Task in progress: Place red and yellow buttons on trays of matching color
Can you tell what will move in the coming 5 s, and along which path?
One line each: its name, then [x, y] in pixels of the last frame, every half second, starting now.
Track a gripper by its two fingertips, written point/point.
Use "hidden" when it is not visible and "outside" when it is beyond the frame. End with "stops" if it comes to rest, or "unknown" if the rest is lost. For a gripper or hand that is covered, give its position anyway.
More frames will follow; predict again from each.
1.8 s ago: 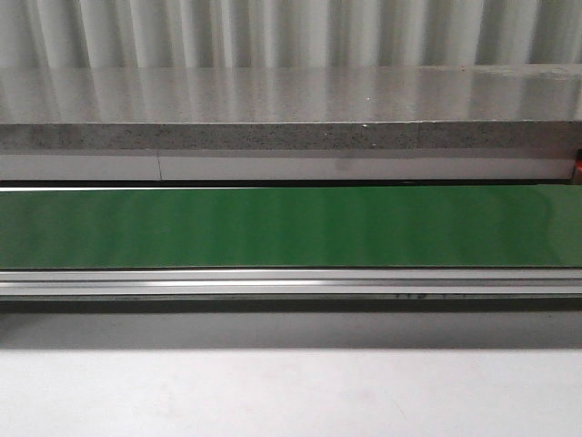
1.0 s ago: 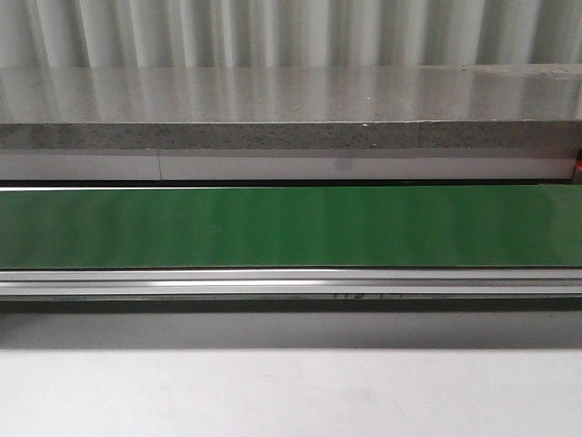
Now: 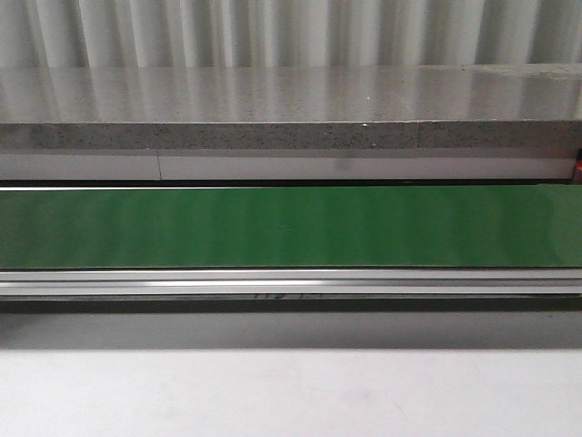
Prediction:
red mushroom push button: hidden hidden hidden hidden hidden hidden hidden hidden hidden [8, 193] [31, 188]

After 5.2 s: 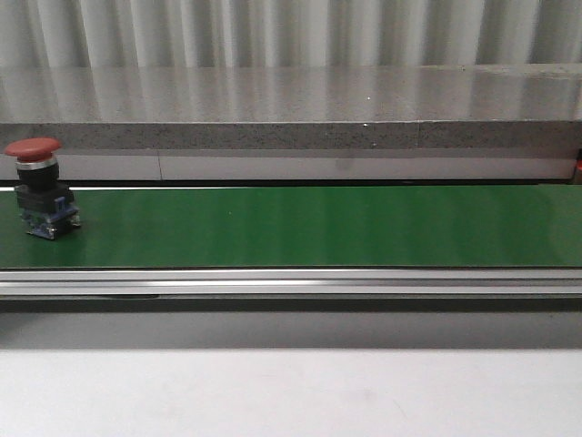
red mushroom push button: [44, 188] [83, 188] [117, 188] [152, 188] [187, 188] [226, 188] [262, 187] [298, 187] [333, 187] [368, 186] [404, 186]
yellow mushroom push button: hidden hidden hidden hidden hidden hidden hidden [15, 195] [42, 194] [75, 194] [110, 193]

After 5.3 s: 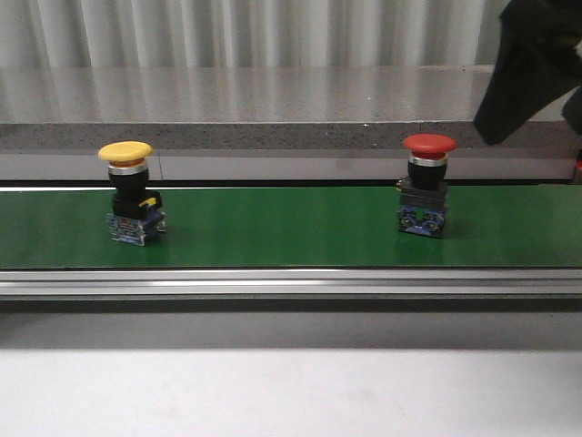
red mushroom push button: [426, 186] [454, 183] hidden hidden hidden hidden hidden hidden hidden hidden hidden
yellow mushroom push button: [132, 193] [171, 193] [209, 193] [245, 192] [283, 192] [320, 192] [356, 191] [393, 191] [431, 191] [469, 190] [507, 190]
black robot gripper: [486, 138]/[573, 126] [441, 170]/[480, 170] outside outside outside outside outside outside outside [569, 125]/[580, 123] [508, 165]/[577, 153]

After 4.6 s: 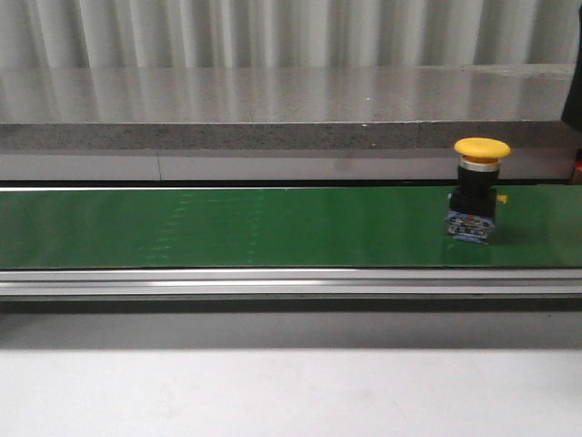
yellow mushroom push button: [476, 190] [512, 190] [532, 190] hidden hidden hidden hidden hidden hidden hidden hidden
black robot gripper: [569, 125]/[580, 123] [507, 169]/[569, 159] [505, 184]/[538, 181] outside outside outside outside outside outside outside outside

